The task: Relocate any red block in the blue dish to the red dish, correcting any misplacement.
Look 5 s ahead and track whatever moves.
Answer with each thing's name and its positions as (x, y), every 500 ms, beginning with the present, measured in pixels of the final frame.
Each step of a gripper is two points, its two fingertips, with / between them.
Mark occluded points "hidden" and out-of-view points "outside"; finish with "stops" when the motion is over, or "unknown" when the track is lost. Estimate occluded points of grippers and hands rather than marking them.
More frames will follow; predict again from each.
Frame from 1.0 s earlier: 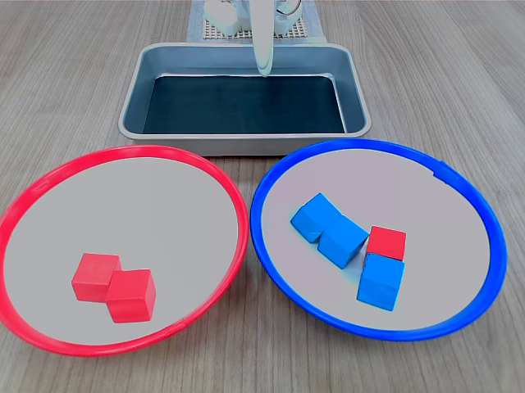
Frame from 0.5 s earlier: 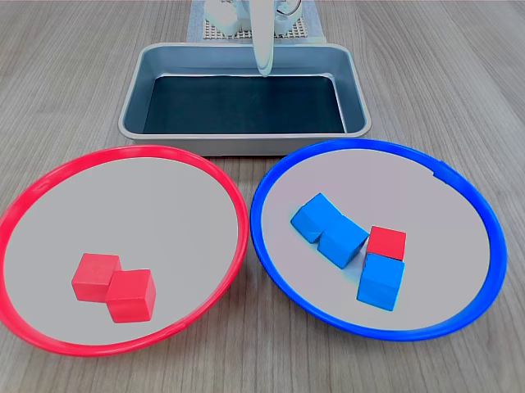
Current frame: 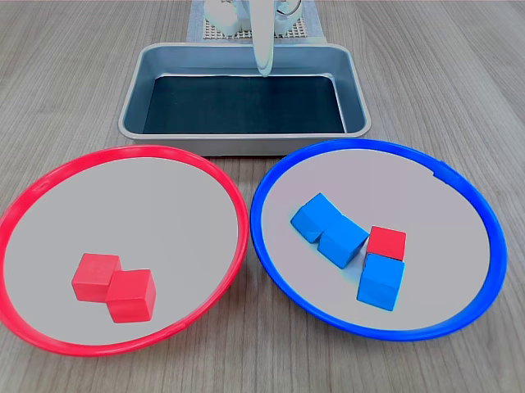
red cube block: (385, 248) (385, 248) (385, 248) (385, 248) (385, 248) (385, 248) (385, 248) (385, 248) (384, 245) (384, 238) (362, 228)
blue cube block: (316, 218) (316, 218) (316, 218) (316, 218) (316, 218) (316, 218) (316, 218) (316, 218) (317, 221) (317, 227) (317, 232)
blue cube block: (343, 242) (343, 242) (343, 242) (343, 242) (343, 242) (343, 242) (343, 242) (342, 244) (340, 250) (337, 259) (335, 267)
white robot gripper: (265, 75)/(264, 68) (265, 75)/(264, 68) (261, 63)/(261, 55) (248, 42)/(259, 32) (268, 104)/(288, 99) (340, 163)/(384, 162) (354, 200)/(424, 203) (361, 222)/(428, 227) (359, 231)/(422, 235) (360, 234)/(414, 236) (340, 233)/(386, 235)

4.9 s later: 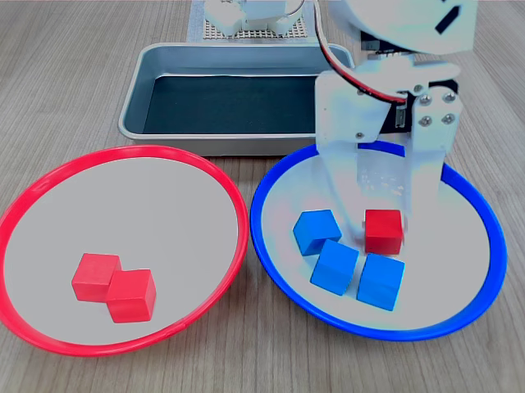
red cube block: (383, 232) (279, 215) (175, 199) (132, 214) (134, 244) (143, 250) stops
white robot gripper: (360, 237)/(408, 237) (258, 216)/(300, 224) (155, 196)/(192, 212) (115, 209)/(147, 229) (115, 236)/(148, 259) (129, 209)/(174, 229) (203, 81)/(242, 92) (250, 47)/(264, 45) (261, 69)/(260, 61) (261, 76)/(260, 69) (261, 76)/(260, 69)

